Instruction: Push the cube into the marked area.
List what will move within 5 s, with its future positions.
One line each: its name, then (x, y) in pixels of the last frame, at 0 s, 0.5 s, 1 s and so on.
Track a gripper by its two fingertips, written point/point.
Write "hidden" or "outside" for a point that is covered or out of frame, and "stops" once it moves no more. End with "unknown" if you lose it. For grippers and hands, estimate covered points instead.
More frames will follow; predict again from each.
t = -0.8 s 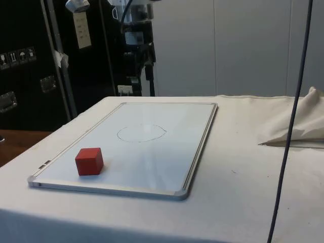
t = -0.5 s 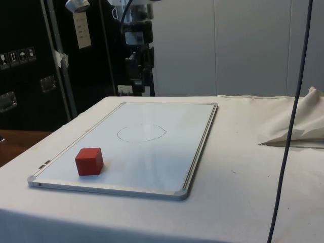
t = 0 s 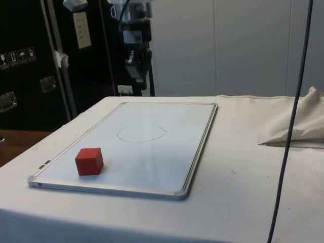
red cube: (90, 161) (90, 161) (90, 161) (90, 161) (90, 161) (90, 161) (90, 161) (90, 161) (91, 160) (94, 157) (99, 153)
robot gripper: (141, 89)/(142, 86) (133, 92)/(134, 89) (123, 96)/(125, 94) (111, 106)/(112, 104) (96, 123)/(97, 120) (80, 144)/(82, 140) (72, 163)/(73, 159) (70, 173)/(72, 170) (74, 170)/(76, 167) (80, 163)/(82, 160) (88, 156)/(90, 153)

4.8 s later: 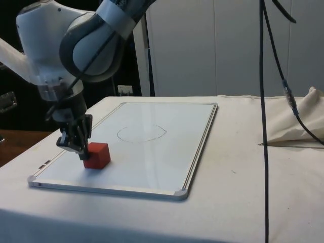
red cube: (96, 155) (103, 149) (110, 144) (117, 139) (121, 137) (122, 136) (124, 135) (128, 132) (131, 128) stops
robot gripper: (85, 159)/(87, 156) (92, 152)/(94, 149) (100, 144)/(102, 142) (108, 137)/(110, 134) (114, 132)/(115, 130) (113, 132)/(114, 129) (114, 133)/(115, 130) (122, 136)/(123, 134) (125, 131)/(127, 129) (120, 125)/(122, 123) (114, 120)/(115, 117)

